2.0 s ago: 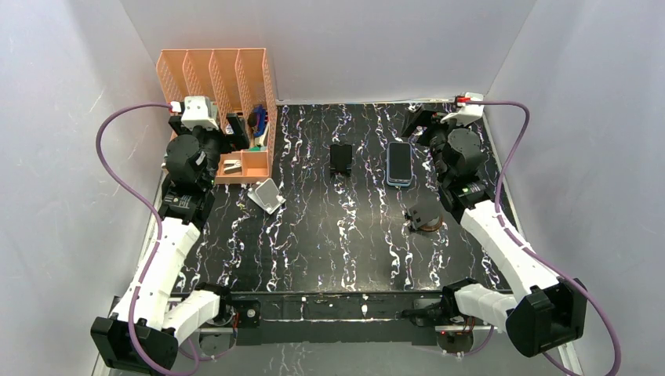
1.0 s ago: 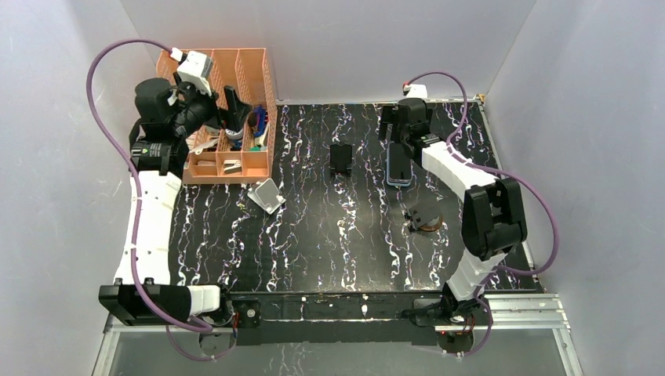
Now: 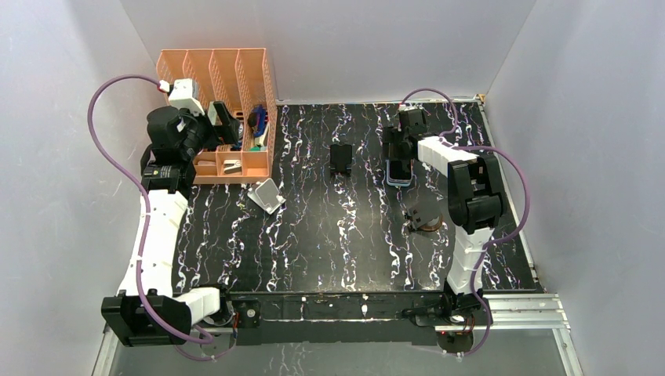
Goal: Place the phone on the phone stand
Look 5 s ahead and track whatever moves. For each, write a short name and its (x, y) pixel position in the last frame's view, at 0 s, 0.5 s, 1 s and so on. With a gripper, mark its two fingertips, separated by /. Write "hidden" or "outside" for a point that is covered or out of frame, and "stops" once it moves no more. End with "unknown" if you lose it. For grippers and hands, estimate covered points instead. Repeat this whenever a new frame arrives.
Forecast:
black phone with pinkish rim: (399, 162) (399, 162) (399, 160) (391, 165) (380, 169) (372, 171) (363, 171) (353, 169) (341, 167) (334, 161) (331, 185)
robot's left gripper: (207, 123)/(239, 121) (209, 126)/(240, 122) (295, 177)/(320, 180) (332, 190)/(357, 199) (349, 184)/(372, 195) (359, 183)/(381, 196) (350, 183)/(362, 189) (355, 182)/(358, 184) (339, 189)/(341, 191) (325, 174)/(326, 176) (320, 203)/(321, 205)
robot's right gripper: (387, 156)/(411, 156) (389, 156)/(411, 156) (390, 152)/(413, 152) (384, 153)/(407, 153) (370, 161)/(392, 159) (363, 165)/(385, 162) (357, 165)/(377, 158) (351, 168)/(369, 162) (349, 169)/(368, 158) (354, 176)/(360, 152) (353, 171)/(357, 146)

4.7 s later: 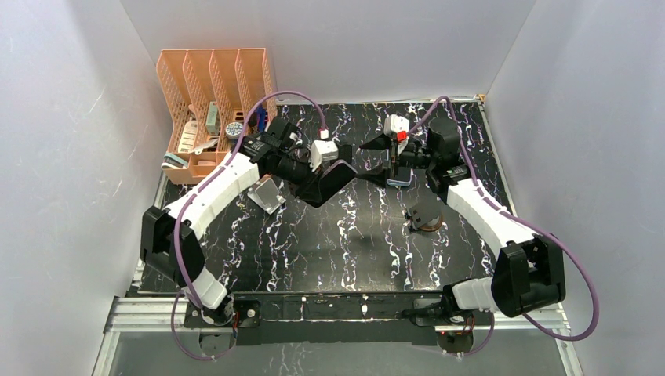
black phone with pinkish rim: (331, 184) (330, 186) (329, 187) (329, 186) (328, 185) (330, 178) (341, 155) (341, 150) (341, 155) stops
robot's left gripper: (320, 198)/(321, 200) (320, 204)/(321, 205) (320, 205)/(321, 206) (320, 201)/(320, 203) (316, 200)/(317, 202) (286, 154)/(303, 168) (279, 147)/(298, 160) stops
robot's right gripper: (354, 173)/(359, 147) (347, 173)/(349, 152) (336, 175)/(334, 157) (337, 180)/(336, 171) (335, 180)/(335, 179) (342, 167)/(342, 166) (356, 156)/(356, 155) (353, 148)/(353, 147) (354, 151)/(355, 150) (354, 157)/(355, 157) (356, 161)/(356, 161)

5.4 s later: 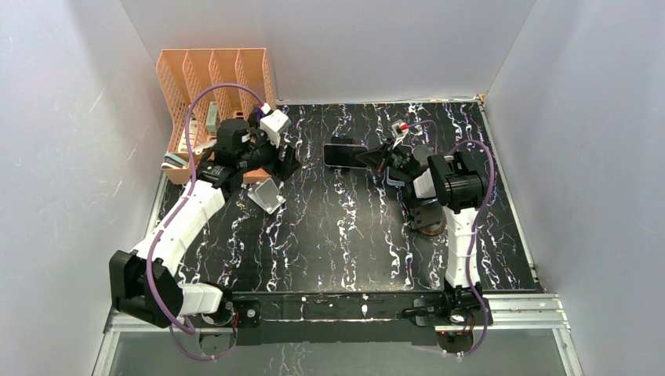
black phone with pinkish rim: (346, 156) (339, 155) (336, 149) (337, 144) (339, 150) stops
robot's right gripper: (357, 154)/(358, 153) (348, 156)/(349, 155) (348, 146)/(348, 145) (348, 143)/(348, 142) (350, 149)/(351, 148) (353, 149)/(353, 149) (353, 150)/(354, 149) (354, 152)/(359, 148) (358, 149)/(369, 140) (386, 107)/(401, 101) (385, 102)/(408, 105)

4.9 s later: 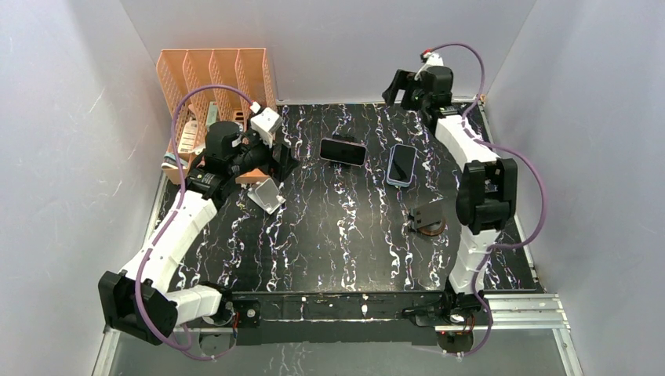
phone in lavender case: (401, 164) (401, 164) (401, 164) (401, 164) (402, 168) (397, 172) (384, 177) (372, 179) (366, 182) (362, 184) (357, 186)
robot's left gripper: (279, 145)/(300, 161) (276, 143)/(298, 158) (276, 142)/(298, 159) (275, 142)/(298, 159) (276, 143)/(298, 159) (316, 168)/(336, 182) (343, 195)/(361, 207) (347, 195)/(364, 206) (356, 192)/(366, 198) (356, 198)/(360, 200) (352, 198)/(354, 200)
robot's right gripper: (386, 95)/(409, 98) (393, 145)/(417, 148) (391, 156)/(416, 158) (392, 158)/(413, 160) (394, 159)/(416, 162) (390, 162)/(412, 165) (369, 164)/(389, 165) (363, 167)/(382, 169) (356, 171)/(375, 172) (352, 174)/(370, 175) (350, 174)/(369, 176)

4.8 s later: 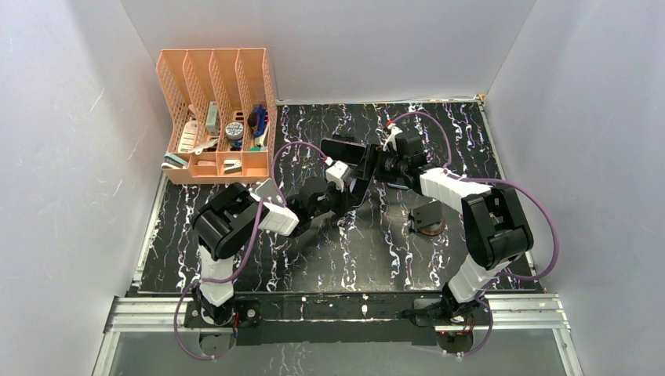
phone in lavender case: (359, 186) (353, 187) (302, 183) (280, 193) (273, 193) (270, 189) (267, 187) (268, 192) stops
robot's left gripper: (355, 197)/(357, 199) (341, 201)/(343, 203) (297, 197)/(299, 199) (268, 205)/(270, 207) (262, 208)/(265, 209) (260, 203)/(262, 204) (255, 201)/(257, 202) (258, 206)/(260, 207) (257, 207)/(260, 208) (258, 209)/(261, 210) (253, 202)/(258, 204)
robot's right gripper: (352, 174)/(370, 176) (350, 160)/(370, 160) (372, 141)/(396, 141) (367, 144)/(392, 142) (359, 149)/(382, 145) (357, 152)/(379, 146) stops

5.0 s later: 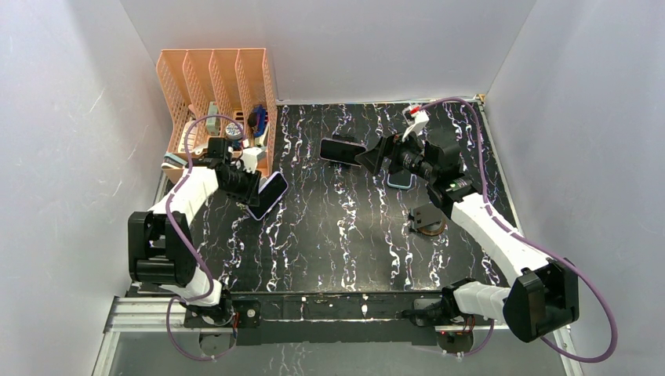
phone in light blue case: (401, 168) (401, 168) (401, 168) (401, 168) (401, 168) (401, 168) (401, 168) (401, 168) (389, 185) (382, 193) (379, 194)
robot's left gripper: (253, 203)/(258, 204) (244, 194)/(255, 197) (225, 173)/(245, 177) (228, 144)/(259, 149) (247, 153)/(276, 162) (248, 153)/(277, 163) (249, 154)/(278, 163) (287, 167)/(313, 178) (334, 197)/(360, 209) (359, 201)/(382, 210) (368, 209)/(381, 214)
robot's right gripper: (357, 156)/(377, 149) (355, 159)/(375, 154) (355, 160)/(377, 159) (370, 126)/(395, 129) (386, 149)/(412, 150) (391, 155)/(416, 157) (391, 156)/(413, 159) (392, 157)/(412, 159) (380, 173)/(399, 177) (372, 172)/(390, 177) (369, 177)/(386, 181)

